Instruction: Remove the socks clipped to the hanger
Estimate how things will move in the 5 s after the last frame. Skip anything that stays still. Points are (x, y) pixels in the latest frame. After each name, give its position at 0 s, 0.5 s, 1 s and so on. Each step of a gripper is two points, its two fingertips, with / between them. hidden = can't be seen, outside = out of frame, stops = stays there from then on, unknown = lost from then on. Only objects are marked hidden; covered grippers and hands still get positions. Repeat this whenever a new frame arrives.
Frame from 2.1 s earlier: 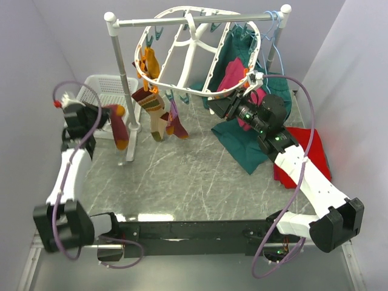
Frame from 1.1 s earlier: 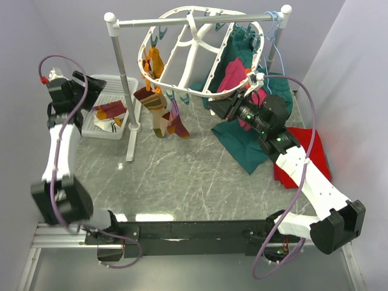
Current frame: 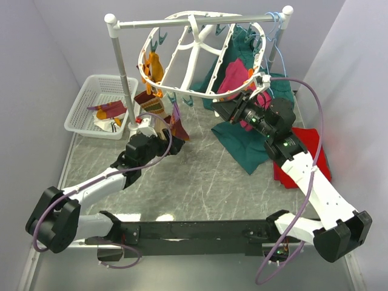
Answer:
maroon sock with orange and purple stripes: (177, 125) (180, 125) (177, 123) (173, 122) (180, 125) (177, 123) (186, 126) (195, 141) stops
beige striped sock: (156, 114) (155, 114) (155, 112) (153, 112) (156, 114) (153, 114) (154, 115) (156, 121) (160, 123) stops
beige striped sock: (149, 87) (149, 87) (149, 89) (146, 86) (148, 91) (146, 90) (145, 92) (144, 96) (144, 101) stops
mustard yellow sock: (155, 67) (155, 68) (154, 69) (151, 64) (153, 70) (149, 70) (150, 72) (147, 75) stops
robot's left gripper: (168, 141)/(183, 141) (173, 130)/(182, 133) (184, 131)/(184, 131) (193, 139)/(193, 139) (161, 133)/(180, 136) (168, 125)/(181, 129) (187, 126)/(187, 126) (196, 138)/(196, 138) (196, 140)/(196, 140) stops
robot's right gripper: (212, 104)/(214, 103) (212, 104)/(215, 103) (215, 108)/(219, 107) (215, 131)/(230, 126) (203, 150)/(218, 141) (201, 154)/(215, 144) (197, 145)/(212, 135) (175, 116)/(195, 109) (172, 106)/(184, 101) (179, 106)/(190, 102) (181, 102)/(192, 98)

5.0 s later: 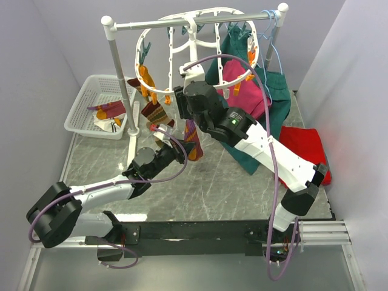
maroon sock with orange and purple stripes: (193, 139) (193, 139) (192, 141) (169, 148) (101, 120) (104, 104) (107, 105) stops
beige striped sock: (160, 122) (162, 123) (156, 122) (159, 121) (160, 124) (162, 128) (161, 126) (165, 129) (174, 132) (187, 138) (182, 135)
beige striped sock: (143, 99) (144, 101) (141, 98) (145, 97) (144, 102) (143, 101) (144, 101) (146, 107) (152, 113) (158, 117) (158, 122)
mustard yellow sock: (146, 78) (146, 79) (143, 75) (149, 75) (145, 77) (143, 78) (145, 77) (144, 80) (147, 87) (151, 92) (153, 98)
white oval clip hanger: (196, 50) (196, 50) (193, 51) (197, 48) (195, 49) (193, 51) (195, 49) (197, 49) (201, 51) (204, 52) (205, 54)
robot's left gripper: (196, 142)/(196, 142) (196, 143)/(196, 143) (196, 145)/(196, 145) (166, 139)/(166, 139) (96, 104)/(96, 104) (100, 89)/(101, 86) (98, 100)/(103, 87) (141, 126)/(150, 118) (157, 134)/(168, 139) (174, 133)/(189, 140) (181, 128)/(185, 129)
robot's right gripper: (181, 102)/(192, 98) (178, 99)/(189, 96) (182, 96)/(182, 96) (186, 97)/(186, 97) (186, 98)/(187, 97) (184, 99)/(185, 98) (185, 99)/(187, 98) (192, 99)/(194, 99) (207, 97)/(208, 97) (213, 97)/(214, 97) (217, 97)/(218, 97)

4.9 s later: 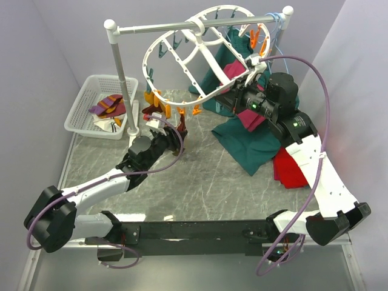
beige striped sock: (181, 135) (186, 135) (191, 138) (192, 141) (189, 142) (189, 144) (188, 145) (188, 144) (187, 145) (184, 148) (146, 143)
beige striped sock: (158, 123) (156, 117) (153, 117) (152, 117) (151, 115) (151, 117) (151, 116) (151, 116) (150, 113) (152, 113) (159, 116)
mustard yellow sock: (153, 99) (150, 90) (146, 89) (142, 89) (141, 86) (147, 90) (146, 89) (144, 88) (144, 84) (147, 84) (150, 88)
white oval clip hanger: (206, 55) (202, 51) (199, 52) (198, 52) (198, 52) (198, 53) (198, 52) (197, 52) (198, 50) (200, 49) (202, 47)
robot's left gripper: (179, 128)/(186, 131) (188, 132)/(188, 132) (196, 135)/(196, 135) (195, 136)/(195, 136) (193, 137)/(193, 137) (192, 139)/(192, 139) (191, 140)/(191, 140) (190, 140)/(190, 140) (190, 139)/(190, 139) (189, 141)/(189, 141) (146, 134)/(146, 134)
robot's right gripper: (217, 97)/(218, 96) (215, 106)/(224, 103) (200, 133)/(216, 127) (174, 110)/(192, 106) (168, 108)/(183, 105) (166, 105)/(179, 102) (167, 105)/(177, 103) (168, 106)/(177, 104) (171, 100)/(175, 99) (171, 100)/(175, 99) (175, 103)/(179, 102)

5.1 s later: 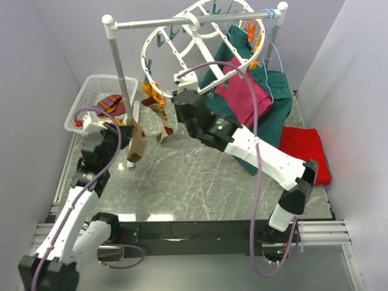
beige striped sock: (133, 141) (112, 119) (104, 101) (107, 105) stops
beige striped sock: (161, 118) (163, 121) (164, 124) (166, 125) (170, 129) (174, 131) (174, 133) (177, 136) (181, 139) (178, 146) (175, 148)
mustard yellow sock: (151, 90) (153, 96) (148, 101) (150, 102) (151, 106) (157, 110) stops
white oval clip hanger: (203, 47) (200, 47) (195, 49) (194, 50) (192, 52) (193, 52) (191, 54) (190, 56) stops
robot's left gripper: (132, 126)/(132, 126) (96, 97)/(96, 97) (91, 89)/(99, 76) (93, 97)/(100, 82) (134, 125)/(143, 118) (160, 145)/(168, 146) (159, 137)/(172, 138) (172, 130)/(174, 131) (174, 131)/(174, 131) (178, 142)/(178, 142) (178, 145)/(178, 145)
robot's right gripper: (181, 104)/(185, 103) (188, 103)/(192, 101) (188, 104)/(192, 103) (191, 105)/(195, 104) (197, 104)/(200, 103) (201, 106)/(204, 105) (200, 108)/(202, 107) (200, 110)/(203, 108) (197, 117)/(208, 113) (191, 146)/(208, 134) (181, 166)/(194, 154)

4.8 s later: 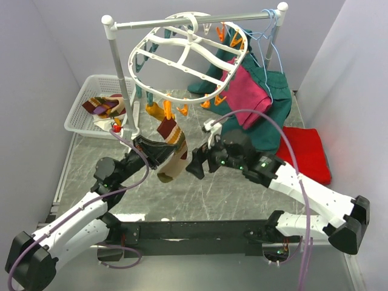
beige striped sock: (174, 150) (177, 146) (179, 146) (181, 148) (182, 147) (188, 165) (190, 167) (193, 167) (194, 167) (156, 154) (121, 138)
mustard yellow sock: (156, 112) (157, 113) (158, 113) (159, 113) (164, 115) (168, 116) (167, 115) (158, 111) (155, 112) (153, 111) (152, 108)
robot's left gripper: (177, 144)/(177, 144) (178, 145)/(178, 145) (169, 131)/(176, 138) (167, 109)/(176, 112) (173, 107)/(179, 108) (177, 107)/(178, 107) (167, 124)/(179, 128) (182, 161)/(186, 165) (195, 173)/(197, 178) (163, 142)/(163, 142) (114, 125)/(114, 125)
robot's right gripper: (186, 167)/(201, 155) (175, 157)/(187, 147) (178, 151)/(178, 151) (178, 155)/(178, 154) (180, 154)/(180, 154) (183, 162)/(183, 161) (186, 167)/(186, 166) (189, 162)/(189, 162) (190, 162)/(190, 161) (184, 170)/(193, 159) (189, 171)/(199, 159)

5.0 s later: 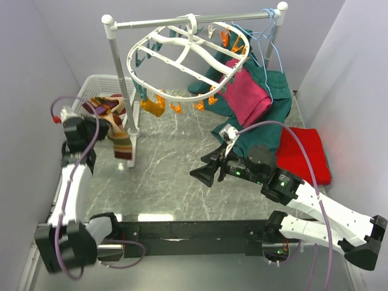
beige striped sock: (118, 136) (113, 119) (107, 103) stops
mustard yellow sock: (152, 107) (151, 107) (150, 107) (151, 106) (149, 106) (149, 106) (151, 105) (156, 106) (171, 118) (176, 126) (176, 130)
robot's left gripper: (110, 120)/(110, 120) (86, 82)/(93, 71) (94, 104)/(102, 90) (133, 115)/(141, 108) (140, 138)/(152, 132) (135, 117)/(145, 117) (139, 105)/(147, 105) (149, 104)/(149, 104) (164, 114)/(164, 114) (169, 120)/(169, 120) (171, 121)/(171, 121)
robot's right gripper: (190, 171)/(200, 159) (192, 173)/(203, 160) (187, 175)/(199, 162) (184, 176)/(195, 164) (184, 176)/(195, 163) (183, 176)/(194, 164) (184, 176)/(195, 164) (184, 176)/(195, 163) (179, 165)/(191, 151) (175, 142)/(191, 128) (178, 134)/(180, 132)

